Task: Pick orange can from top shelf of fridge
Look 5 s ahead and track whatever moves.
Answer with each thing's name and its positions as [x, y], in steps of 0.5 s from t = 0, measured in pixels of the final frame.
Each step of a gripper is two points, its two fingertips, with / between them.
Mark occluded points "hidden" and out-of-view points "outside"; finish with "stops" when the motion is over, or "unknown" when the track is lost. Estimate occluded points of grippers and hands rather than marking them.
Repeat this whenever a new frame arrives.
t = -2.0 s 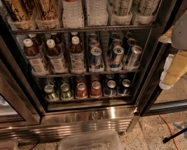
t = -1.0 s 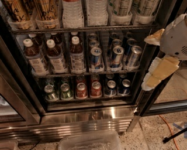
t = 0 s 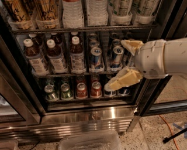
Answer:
robot gripper: [105, 88]/[122, 42] [100, 85]/[118, 37] [93, 83]/[114, 35] [80, 80]/[106, 35] [57, 76]/[93, 34] [40, 72]/[86, 40] [38, 66]/[87, 46] [37, 66]/[86, 44] [30, 66]/[80, 40] [21, 64]/[72, 36] [13, 58]/[66, 32]

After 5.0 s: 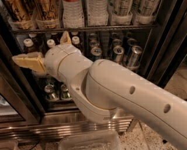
robot gripper: [13, 58]/[66, 32] [6, 57]/[61, 31] [0, 56]/[56, 30] [0, 49]/[55, 23] [0, 50]/[56, 23] [0, 48]/[56, 22] [0, 47]/[56, 20] [5, 40]/[49, 21] [9, 37]/[45, 23] [13, 35]/[40, 23] [13, 35]/[40, 23]

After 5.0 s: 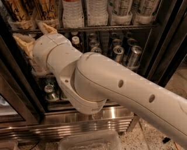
robot gripper: [13, 35]/[40, 23] [11, 35]/[40, 22] [8, 34]/[38, 20] [8, 30]/[36, 16] [8, 25]/[34, 12] [9, 22]/[33, 10] [10, 19]/[33, 8] [8, 17]/[30, 5] [4, 16]/[27, 4] [3, 14]/[24, 3] [1, 13]/[22, 1]

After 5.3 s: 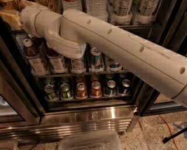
orange LaCroix can: [15, 10] [14, 10] [13, 10] [12, 6] [11, 2] [10, 0] [10, 6] [12, 16] [20, 30] [34, 40] [52, 49]
second orange LaCroix can: [26, 4] [26, 4] [26, 4] hidden hidden hidden hidden [18, 11] stops
robot gripper: [0, 12]/[20, 0] [0, 11]/[19, 0] [0, 11]/[18, 0] [0, 7]/[17, 0] [0, 3]/[15, 0] [0, 0]/[14, 0] [0, 6]/[13, 0] [0, 21]/[15, 7] [3, 36]/[22, 19] [19, 46]/[35, 29] [37, 55]/[53, 38]

